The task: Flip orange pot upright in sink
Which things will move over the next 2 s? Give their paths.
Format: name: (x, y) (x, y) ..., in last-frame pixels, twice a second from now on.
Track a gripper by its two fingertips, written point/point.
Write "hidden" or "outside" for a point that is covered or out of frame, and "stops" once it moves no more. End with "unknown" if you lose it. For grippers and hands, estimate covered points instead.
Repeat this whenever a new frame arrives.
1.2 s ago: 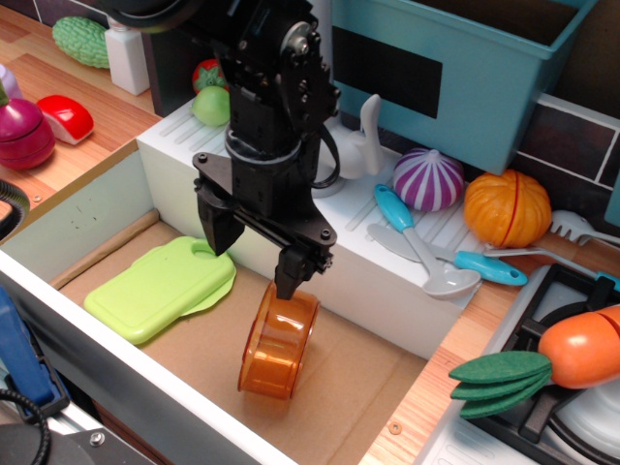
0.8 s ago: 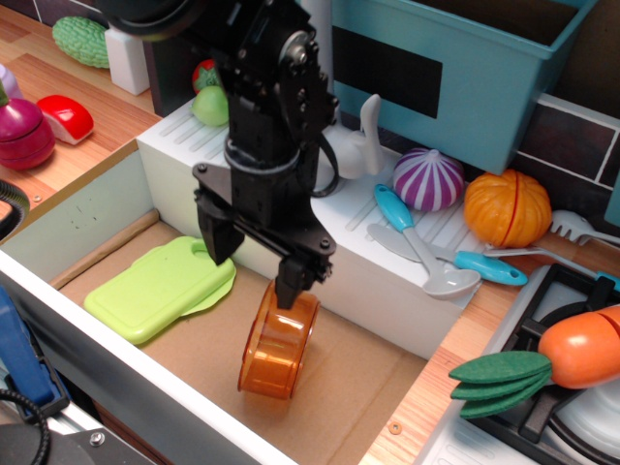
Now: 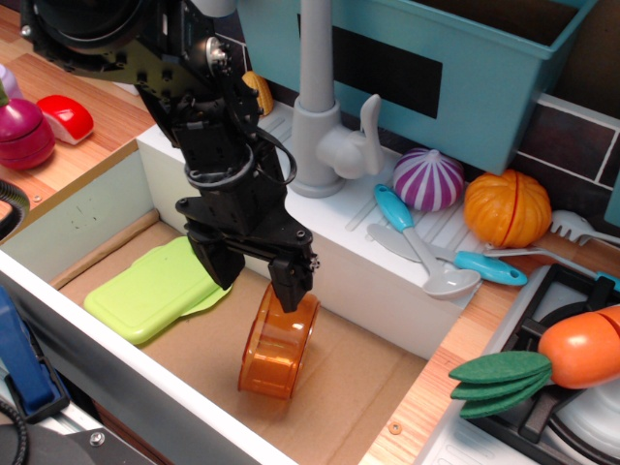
translucent orange pot: (278, 340) (278, 340) (279, 338) (256, 339) (248, 325)
black robot gripper: (225, 288)/(289, 311) (241, 304)/(304, 323) (268, 325)/(312, 336) (264, 338)/(289, 347) (266, 338)/(285, 352)

